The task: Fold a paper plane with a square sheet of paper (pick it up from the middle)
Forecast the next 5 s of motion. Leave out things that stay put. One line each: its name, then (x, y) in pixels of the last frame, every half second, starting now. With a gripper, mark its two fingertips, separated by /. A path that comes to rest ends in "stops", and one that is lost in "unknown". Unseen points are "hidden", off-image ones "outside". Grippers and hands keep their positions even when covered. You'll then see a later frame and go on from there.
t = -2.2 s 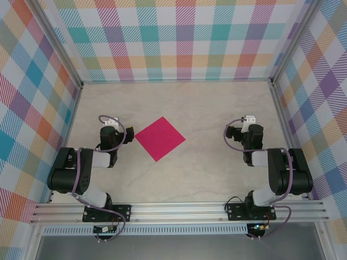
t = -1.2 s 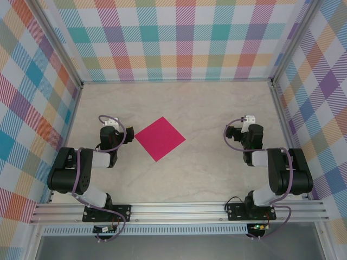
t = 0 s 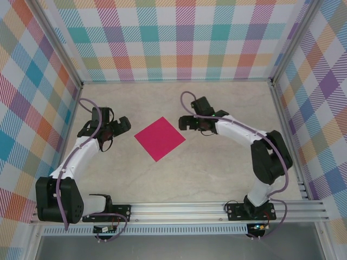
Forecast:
red square paper sheet: (160, 138) (160, 138) (167, 141) (180, 146) (183, 148) (181, 150) (184, 158) stops
robot's left gripper: (108, 132)/(126, 124) (110, 133)/(127, 125) (111, 134)/(128, 126) (117, 137)/(132, 128) (120, 144)/(135, 134) (121, 146)/(136, 136) (122, 148)/(136, 138) (125, 148)/(139, 138) (127, 148)/(140, 138) stops
robot's right gripper: (183, 124)/(201, 124) (163, 132)/(180, 128) (167, 136)/(184, 130) (189, 148)/(207, 144) (174, 143)/(190, 142) (170, 148)/(182, 148) (174, 159)/(189, 155) (178, 157)/(197, 157) (176, 159)/(195, 160) (178, 160)/(195, 160) (184, 159)/(192, 159)

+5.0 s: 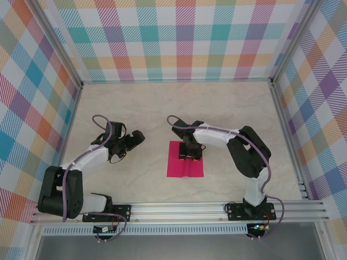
red square paper sheet: (186, 158) (171, 147) (176, 152) (177, 152) (178, 152) (180, 153) (182, 153) (184, 154) stops
robot's left gripper: (129, 149)/(142, 139) (138, 152)/(150, 143) (151, 153)/(161, 146) (161, 153)/(169, 147) (168, 152)/(172, 149) (173, 152)/(175, 151) (178, 150)/(178, 149) (188, 149)/(188, 149) (184, 153)/(185, 153) (182, 155)/(183, 154) (173, 150)/(179, 147)
robot's right gripper: (184, 159)/(193, 159) (172, 147)/(174, 147) (177, 151)/(182, 153) (181, 152)/(189, 155) (183, 151)/(190, 153) (183, 150)/(193, 154) (191, 149)/(200, 154) (197, 146)/(208, 154) (190, 150)/(200, 157) (187, 152)/(194, 157) (188, 154)/(194, 158)

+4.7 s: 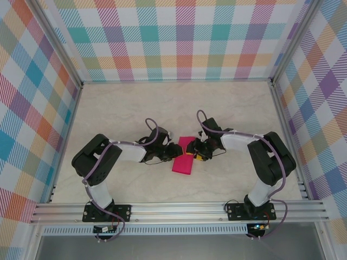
robot's left gripper: (180, 155)/(183, 154) (167, 148)/(174, 144) (164, 150)/(171, 146) (166, 150)/(172, 147) (170, 150)/(174, 148) (175, 151)/(178, 149) (178, 151)/(180, 150) (179, 153)/(181, 152) (180, 154)/(182, 153) stops

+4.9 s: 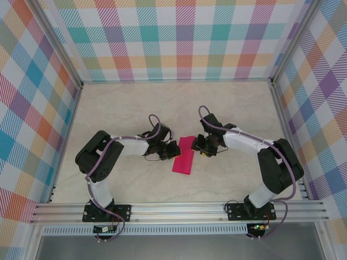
robot's right gripper: (193, 150)/(200, 153) (187, 152)/(188, 152) (189, 157)/(191, 157) (196, 157)/(197, 157) (186, 151)/(187, 151) (186, 155)/(187, 155) (192, 150)/(193, 150) (189, 147)/(190, 148) (199, 140)/(199, 141) (188, 147)/(189, 147) (196, 141)/(197, 141)

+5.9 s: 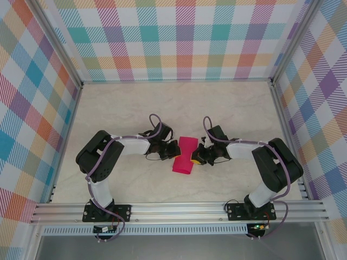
red square paper sheet: (185, 155) (185, 155) (185, 155) (185, 155) (185, 155) (185, 155) (183, 155) (177, 153) (175, 152) stops
robot's left gripper: (179, 156)/(179, 156) (180, 156)/(180, 156) (180, 156)/(180, 156) (179, 156)/(180, 156) (180, 156)/(180, 156) (180, 156)/(180, 156) (179, 155)/(180, 154) (168, 157)/(170, 156) (171, 158)/(172, 158) (178, 162)/(178, 162) (179, 163)/(179, 163)
robot's right gripper: (191, 160)/(191, 160) (192, 164)/(192, 164) (190, 168)/(191, 168) (190, 171)/(190, 171) (190, 173)/(191, 173) (191, 173)/(191, 173) (189, 165)/(189, 165) (179, 162)/(179, 162) (178, 154)/(178, 155) stops

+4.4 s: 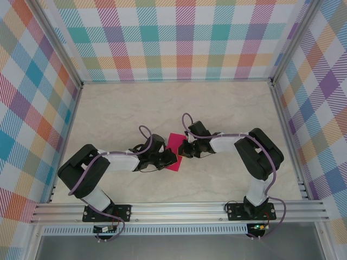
robot's left gripper: (177, 161)/(177, 161) (179, 162)/(179, 162) (178, 163)/(178, 163) (178, 163)/(178, 163) (178, 162)/(178, 162) (178, 162)/(178, 162) (179, 160)/(180, 160) (182, 158)/(182, 158) (181, 162)/(181, 162) (180, 165)/(181, 165) (179, 170)/(179, 170)
robot's right gripper: (178, 155)/(178, 155) (179, 154)/(179, 154) (182, 151)/(182, 151) (185, 141)/(186, 141) (189, 133)/(189, 133) (181, 145)/(181, 146) (183, 149)/(184, 149) stops

